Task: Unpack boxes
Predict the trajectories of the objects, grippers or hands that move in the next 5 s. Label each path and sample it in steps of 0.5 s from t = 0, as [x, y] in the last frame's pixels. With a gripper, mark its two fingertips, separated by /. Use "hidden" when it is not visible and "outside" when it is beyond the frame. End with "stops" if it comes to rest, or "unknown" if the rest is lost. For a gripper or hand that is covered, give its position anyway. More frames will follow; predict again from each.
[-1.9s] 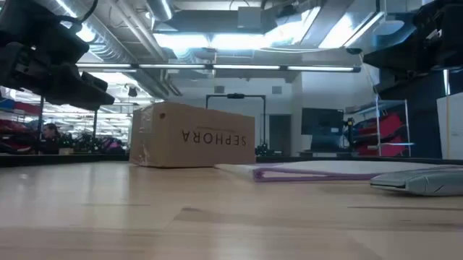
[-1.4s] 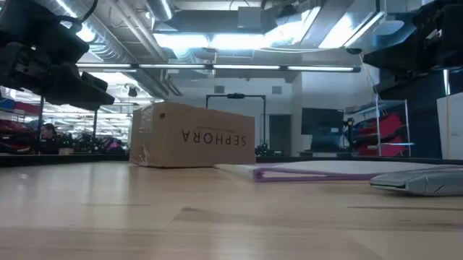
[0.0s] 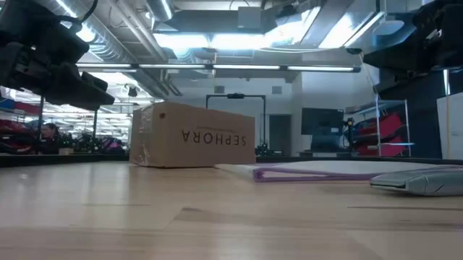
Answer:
robot's left gripper: [112, 104]/[112, 104] [112, 104]/[112, 104] [112, 104]/[112, 104] [112, 104]/[112, 104] [112, 104]/[112, 104] [112, 104]/[112, 104] [112, 104]/[112, 104] [112, 104]/[112, 104] [112, 104]/[112, 104] [121, 82]/[121, 82] [126, 26]/[126, 26]

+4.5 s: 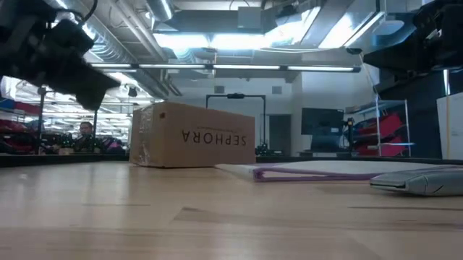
robot's left gripper: [121, 82]/[121, 82] [126, 26]/[126, 26] [125, 9]/[125, 9] [127, 11]/[127, 11] [137, 38]/[137, 38] [207, 3]/[207, 3] [300, 9]/outside [335, 59]/[349, 39] [387, 92]/[423, 59] [404, 144]/[460, 126] [409, 172]/outside

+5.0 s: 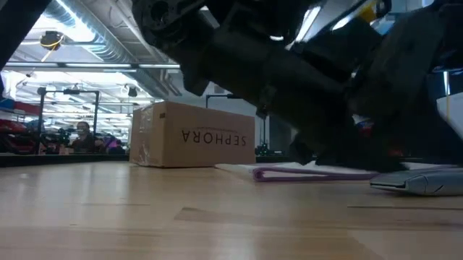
gray box cutter: [436, 181] [429, 180] [423, 180] [422, 178] [426, 170] [438, 129] [415, 92] [365, 42] [320, 48] [286, 53] [278, 52]
robot's left gripper: [409, 172]/outside [389, 178]/[446, 174] [393, 179]/[433, 179] [400, 179]/[424, 179] [404, 176]/[424, 175] [422, 122]/[442, 120] [377, 76]/[387, 79] [331, 33]/[338, 34] [283, 41]/[284, 44] [270, 48]/[271, 50] [264, 47]/[264, 47]
robot's right gripper: [364, 62]/[364, 62] [364, 63]/[364, 63] [364, 65]/[364, 65] [364, 65]/[364, 65] [365, 64]/[365, 64] [373, 29]/[373, 29] outside outside outside [314, 11]/[316, 15] [304, 18]/[305, 20]

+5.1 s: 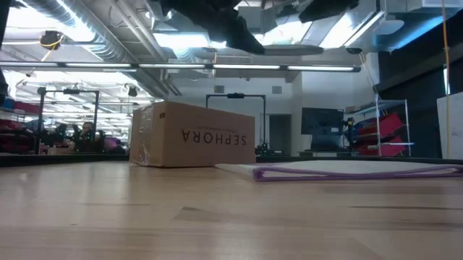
gray box cutter: [279, 51] [290, 37] [291, 34] [289, 37] [290, 37] [290, 37] [290, 38] stops
robot's left gripper: [264, 48]/[264, 48] [271, 37]/[270, 37] [272, 34]/[272, 34] [270, 37]/[270, 37] stops
robot's right gripper: [298, 19]/[298, 21] [289, 29]/[290, 30] [294, 37]/[294, 35] stops

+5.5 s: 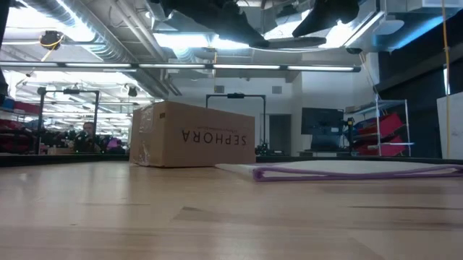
gray box cutter: [287, 43] [280, 50] [276, 60] [276, 69] [277, 69] [279, 69] [272, 69] [266, 69] [261, 69] [261, 66] [262, 64]
robot's left gripper: [267, 43]/[268, 43] [263, 49]/[263, 49] [258, 57]/[259, 56] [256, 67]/[257, 67] [257, 67]/[258, 66] [259, 70]/[259, 68] [243, 69]/[243, 67] [240, 72]/[240, 70] [241, 70]/[241, 68] [243, 66]/[243, 64] [243, 66]/[243, 64]

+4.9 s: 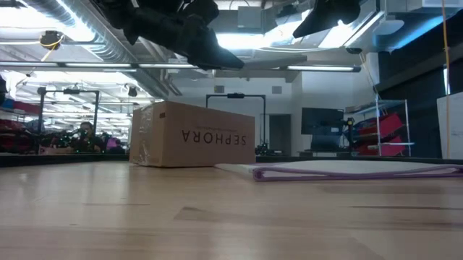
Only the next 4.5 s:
gray box cutter: [262, 64] [262, 64] [260, 65] [258, 69] [256, 75] [265, 85] [286, 131] [298, 164] stops
robot's left gripper: [243, 66]/[243, 64] [243, 66]/[243, 64] [242, 68]/[242, 67] [241, 70]/[242, 67] [239, 73]/[241, 70] [235, 85]/[237, 82] [263, 129]/[267, 126] [274, 133]/[284, 123] [265, 64]/[271, 46] [231, 59]/[236, 46]

